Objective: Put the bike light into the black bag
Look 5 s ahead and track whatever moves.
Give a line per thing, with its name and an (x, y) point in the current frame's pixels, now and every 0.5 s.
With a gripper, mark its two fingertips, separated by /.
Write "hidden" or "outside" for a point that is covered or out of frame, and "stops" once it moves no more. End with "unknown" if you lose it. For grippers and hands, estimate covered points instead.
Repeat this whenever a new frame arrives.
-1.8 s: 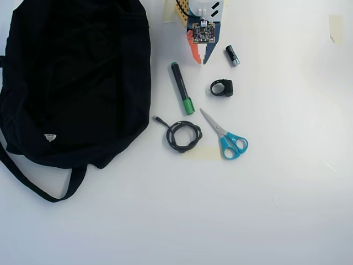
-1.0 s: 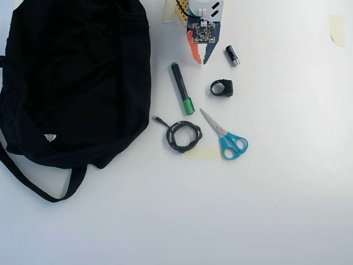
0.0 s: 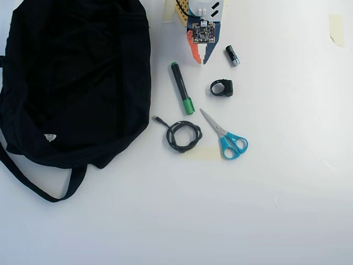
gripper: (200, 66)/(200, 66) (201, 73)/(201, 73) (206, 86)/(206, 86) (213, 111)/(213, 111) (203, 125)/(203, 125) (205, 129)/(205, 129) (218, 115)/(218, 114) (227, 104)/(227, 104) (221, 89)/(221, 88) (220, 89)/(223, 82) (219, 97)/(223, 85)

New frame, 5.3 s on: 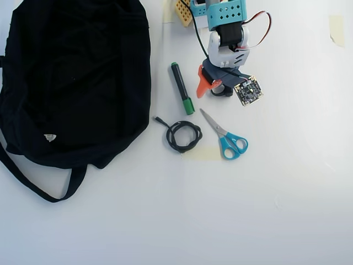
black bike light: (222, 88) (222, 88) (222, 88) (223, 88) (225, 88) (226, 87) (228, 83) (230, 79) (197, 76) (159, 67) (99, 50)
gripper: (219, 98)/(223, 86) (219, 100)/(223, 88) (223, 98)/(226, 86) (222, 99)/(225, 87) (222, 99)/(222, 98) (225, 103)/(225, 103) (228, 103)/(228, 103) (225, 96)/(225, 96) (183, 92)/(183, 92) (141, 79)/(141, 79) (80, 49)/(80, 49)

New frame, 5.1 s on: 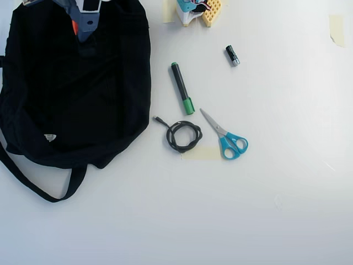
black bike light: (87, 46) (84, 49) (81, 52) (78, 54) stops
gripper: (65, 42)/(65, 42) (55, 44)/(75, 53) (155, 67)/(156, 67) (208, 72)/(208, 72) (222, 67)/(222, 67) (198, 69)/(198, 69) (195, 66)/(195, 66) stops

